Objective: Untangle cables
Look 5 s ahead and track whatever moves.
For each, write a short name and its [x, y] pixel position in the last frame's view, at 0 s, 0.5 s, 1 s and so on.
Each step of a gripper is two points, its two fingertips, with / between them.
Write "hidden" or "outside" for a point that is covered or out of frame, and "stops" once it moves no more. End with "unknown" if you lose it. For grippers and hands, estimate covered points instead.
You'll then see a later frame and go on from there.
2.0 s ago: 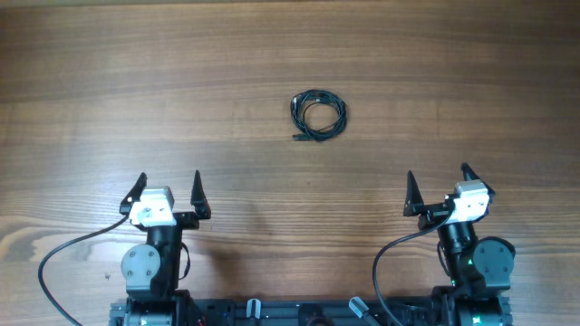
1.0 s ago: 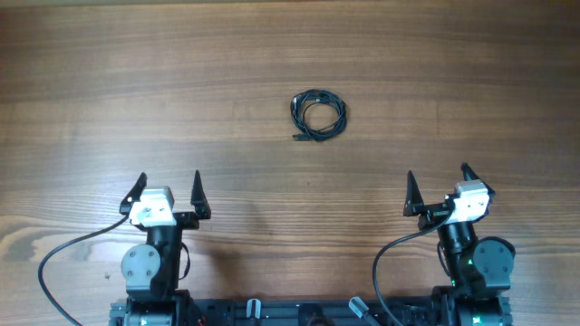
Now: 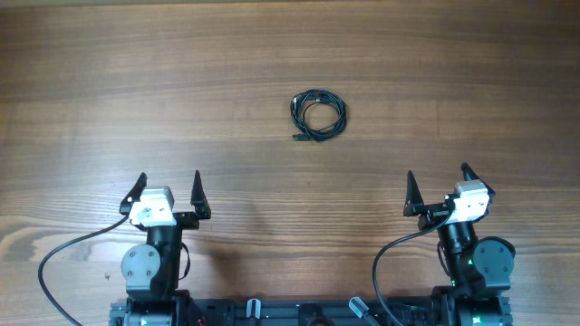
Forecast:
robot's left gripper: [146, 174]/[196, 172] [154, 174]/[203, 175] [132, 157]/[188, 158] [112, 107]/[173, 105] [136, 93]/[191, 93] [145, 83]/[200, 89] [150, 66]/[204, 75] [161, 50]/[211, 59] [162, 49]/[212, 59] [186, 52]/[229, 62] [204, 33]/[246, 47]
robot's right gripper: [410, 173]/[461, 165] [410, 173]/[461, 165] [410, 173]/[460, 165] [411, 172]/[461, 165] [449, 173]/[509, 172] [479, 109]/[552, 109] [425, 46]/[480, 42] [419, 51]/[471, 44] [419, 54]/[472, 50] [410, 59]/[459, 56] [418, 38]/[469, 36]

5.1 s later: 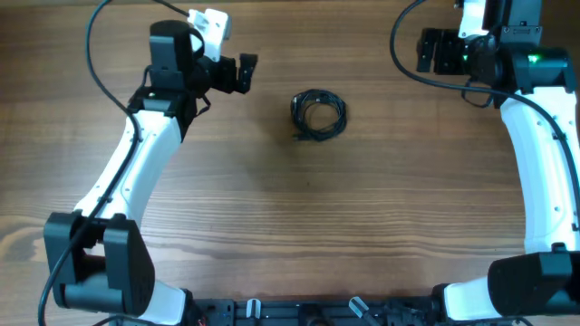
black cable bundle: [319, 115] [319, 115] [319, 115] [319, 115] [329, 120] [337, 123] [337, 123] [338, 125] [338, 127] [318, 113] [294, 95]
robot's left gripper: [215, 44]/[256, 59] [248, 68]/[283, 85] [274, 84]/[306, 102] [278, 100]/[307, 117] [311, 111]/[320, 118] [313, 113]/[315, 114] [313, 110]/[320, 115] [315, 111]/[322, 116] [316, 112]/[325, 119] [322, 114]/[322, 114] [294, 78]/[294, 78]
robot's right gripper: [418, 48]/[469, 48] [416, 59]/[463, 69] [387, 63]/[428, 64] [385, 63]/[426, 64] [385, 63]/[426, 64] [385, 66]/[426, 67] [385, 67]/[426, 69] [385, 67]/[426, 69] [385, 69]/[426, 71] [385, 68]/[426, 72] [370, 74]/[409, 77]

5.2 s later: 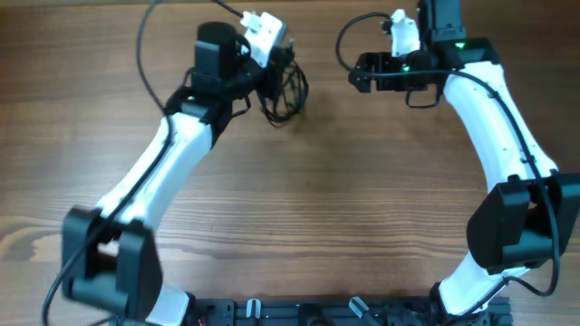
black cable bundle: [284, 88] [267, 108] [267, 108] [270, 109] [272, 110] [270, 110] [272, 110] [278, 112] [285, 114] [325, 121] [343, 125]
robot's left gripper: [291, 54]/[292, 55] [276, 37]/[278, 38] [277, 28]/[279, 29] [275, 18]/[277, 19] [276, 19]/[277, 20] [276, 21]/[278, 22] [276, 22]/[278, 24] [276, 23]/[278, 24] [270, 46]/[273, 48] [270, 74]/[285, 84] [315, 104]/[326, 116]
robot's right gripper: [350, 78]/[388, 77] [323, 93]/[347, 78] [301, 125]/[325, 108] [302, 107]/[339, 110] [290, 113]/[317, 122] [300, 122]/[308, 125] [288, 113]/[314, 122] [293, 119]/[295, 120] [330, 112]/[331, 112] [395, 93]/[395, 93] [378, 92]/[379, 92]

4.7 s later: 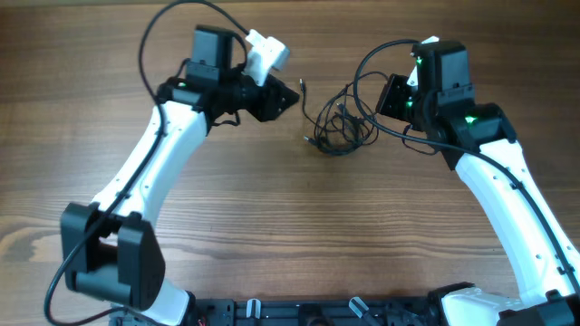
black cable bundle: [342, 123] [342, 126] [342, 127] [342, 128] [341, 129] [341, 129] [327, 115] [334, 116] stops
robot's left gripper: [288, 88]/[301, 99] [326, 113]/[336, 125] [332, 115]/[341, 127] [330, 109]/[340, 122] [334, 119]/[340, 126] [334, 120]/[334, 120] [281, 57]/[282, 58] [234, 60]/[251, 70] [301, 82]/[320, 101] [328, 98]/[345, 119] [334, 109]/[342, 119]
robot's right gripper: [387, 91]/[387, 91] [378, 93]/[378, 93] [379, 93]/[379, 93] [372, 94]/[373, 94] [371, 95]/[371, 95] [371, 95]/[371, 95] [393, 102]/[393, 102] [413, 101]/[413, 102] [408, 101]/[409, 101] [401, 102]/[401, 102] [401, 102]/[401, 102]

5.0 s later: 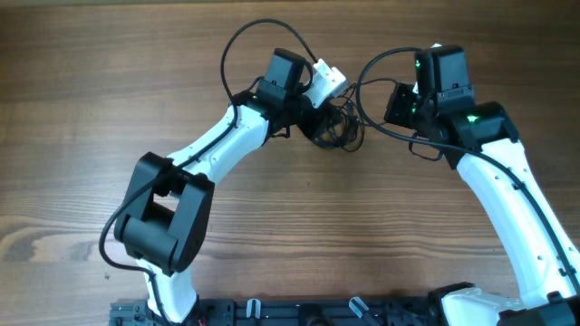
black cable bundle: [336, 118] [336, 117] [331, 101] [319, 93] [303, 101] [288, 118] [280, 128] [282, 131] [276, 136] [276, 136] [280, 133]
robot's left gripper: [334, 109]/[342, 119] [331, 99]/[331, 99] [268, 56]/[268, 56] [165, 47]/[165, 47] [115, 58]/[115, 58] [156, 59]/[156, 59] [207, 62]/[207, 62] [251, 58]/[252, 60] [232, 57]/[242, 63] [210, 70]/[221, 75] [210, 78]/[221, 82]
robot's right gripper: [401, 102]/[401, 102] [407, 104]/[408, 104] [427, 109]/[428, 109] [491, 120]/[492, 120] [519, 126]/[520, 127] [484, 109]/[507, 124] [364, 119]/[393, 110] [298, 136]/[316, 119] [257, 145]/[274, 126] [259, 138]/[278, 118] [270, 133]/[272, 131]

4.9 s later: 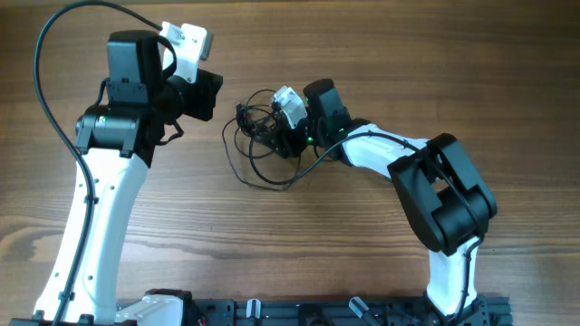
black cable bundle: [276, 136] [296, 120] [313, 115] [316, 117] [316, 116] [307, 130] [301, 138] [271, 116] [242, 134] [237, 140] [237, 140]
robot's left gripper: [210, 76]/[221, 80] [210, 89]/[223, 93] [274, 111]/[283, 116] [315, 113]/[317, 115] [307, 113]/[307, 113] [306, 118]/[306, 119] [305, 119]/[305, 119] [227, 47]/[227, 47] [197, 52]/[197, 52] [198, 54]/[198, 54] [199, 59]/[199, 59]
robot's right gripper: [264, 139]/[277, 126] [281, 125]/[281, 125] [323, 102]/[323, 102] [325, 105]/[325, 105] [324, 102]/[324, 102] [314, 84]/[317, 83] [324, 89]/[326, 88] [321, 101]/[339, 96] [269, 127]/[285, 121] [272, 138]/[296, 137] [266, 144]/[293, 148]

